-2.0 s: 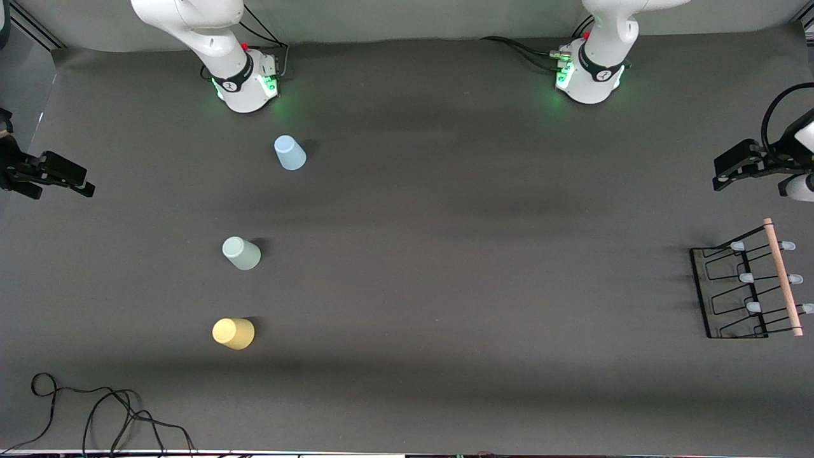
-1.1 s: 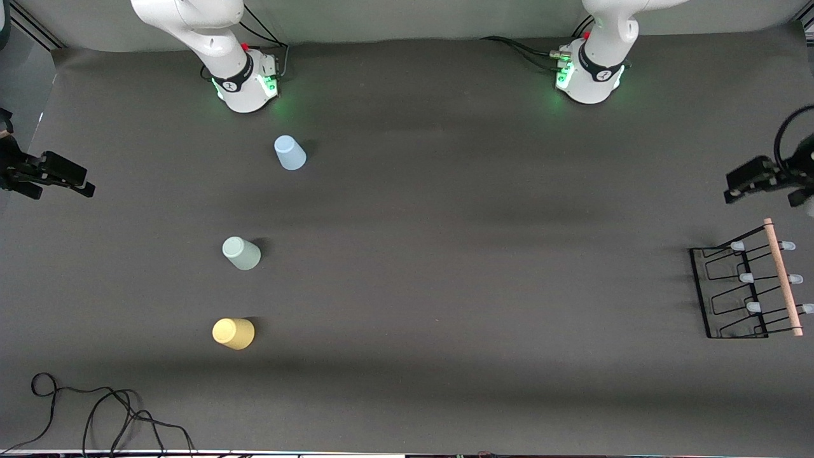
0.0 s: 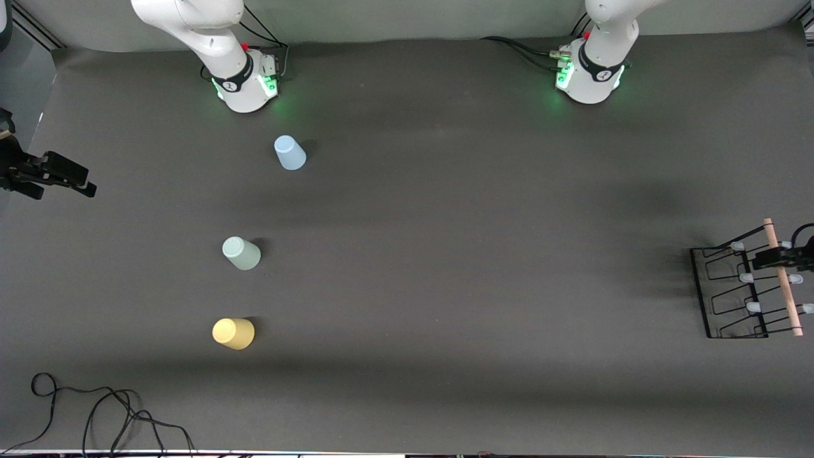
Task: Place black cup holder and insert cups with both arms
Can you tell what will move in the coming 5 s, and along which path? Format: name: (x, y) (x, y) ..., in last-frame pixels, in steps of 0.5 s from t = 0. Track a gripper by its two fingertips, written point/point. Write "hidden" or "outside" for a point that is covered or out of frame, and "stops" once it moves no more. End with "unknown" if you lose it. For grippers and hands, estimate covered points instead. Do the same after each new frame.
black wire cup holder with wooden handle: (752, 284) (752, 284) (747, 287) (695, 275) (594, 251) (484, 226) (426, 212) (414, 208) stops
robot's left gripper: (756, 265)/(798, 266) (751, 267)/(785, 269) (766, 271)/(774, 271) (729, 261)/(738, 261) (572, 234)/(580, 234) (457, 193)/(464, 193) (414, 181)/(420, 181) (409, 185)/(416, 185) (398, 188)/(421, 187) (439, 202)/(483, 199) (565, 236)/(614, 228)
robot's right gripper: (44, 195)/(93, 193) (44, 195)/(92, 193) (44, 195)/(92, 193) (44, 195)/(92, 193) (44, 195)/(92, 193) (51, 195)/(99, 193) (91, 184)/(135, 182) (133, 198)/(176, 195) (186, 233)/(223, 232) (211, 249)/(244, 249) (221, 249)/(251, 249)

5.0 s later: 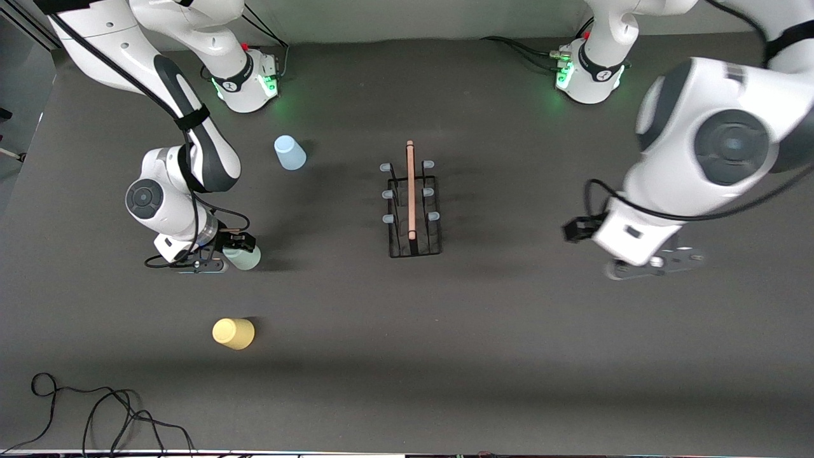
pale green cup: (242, 253) (223, 243) (225, 193) (325, 158) (385, 162) (388, 170) (388, 175) stops
robot's left gripper: (575, 237)/(623, 229) (652, 238)/(704, 232) (718, 211)/(776, 204) (727, 195)/(782, 194) (710, 193)/(765, 194) (714, 191)/(771, 192) (715, 189)/(772, 190) (709, 189)/(767, 190) stops
robot's right gripper: (222, 250)/(250, 249) (204, 238)/(228, 238) (202, 181)/(229, 188) (316, 140)/(336, 157) (378, 147)/(394, 165) (381, 155)/(395, 173) (378, 156)/(395, 178) (355, 146)/(377, 177) (235, 198)/(272, 218) (139, 268)/(184, 273) (156, 325)/(197, 326)

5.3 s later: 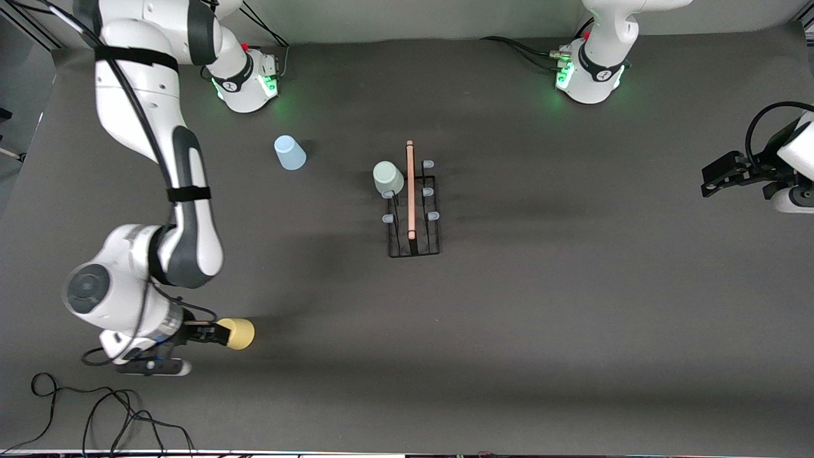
yellow cup: (233, 333) (232, 333) (217, 315) (201, 297) (212, 232) (333, 201) (384, 206) (384, 215) (390, 223) stops
robot's right gripper: (186, 341)/(223, 342) (204, 340)/(239, 342) (217, 332)/(240, 334) (181, 307)/(208, 308) (184, 230)/(212, 240) (313, 194)/(335, 213) (369, 197)/(387, 216) (369, 208)/(385, 225) (373, 212)/(392, 235) (360, 194)/(385, 225) (284, 167)/(320, 193)

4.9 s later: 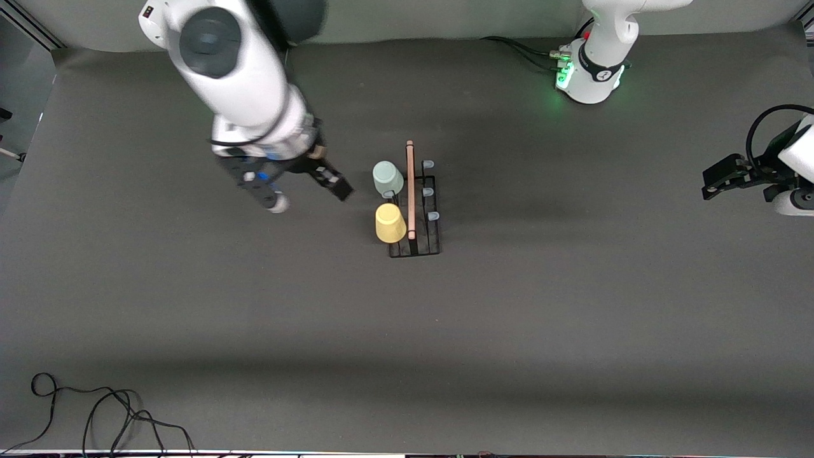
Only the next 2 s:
robot's right gripper: (307, 166)/(340, 195) (166, 176)/(208, 191) (67, 179)/(114, 181) (44, 182)/(93, 180) unknown

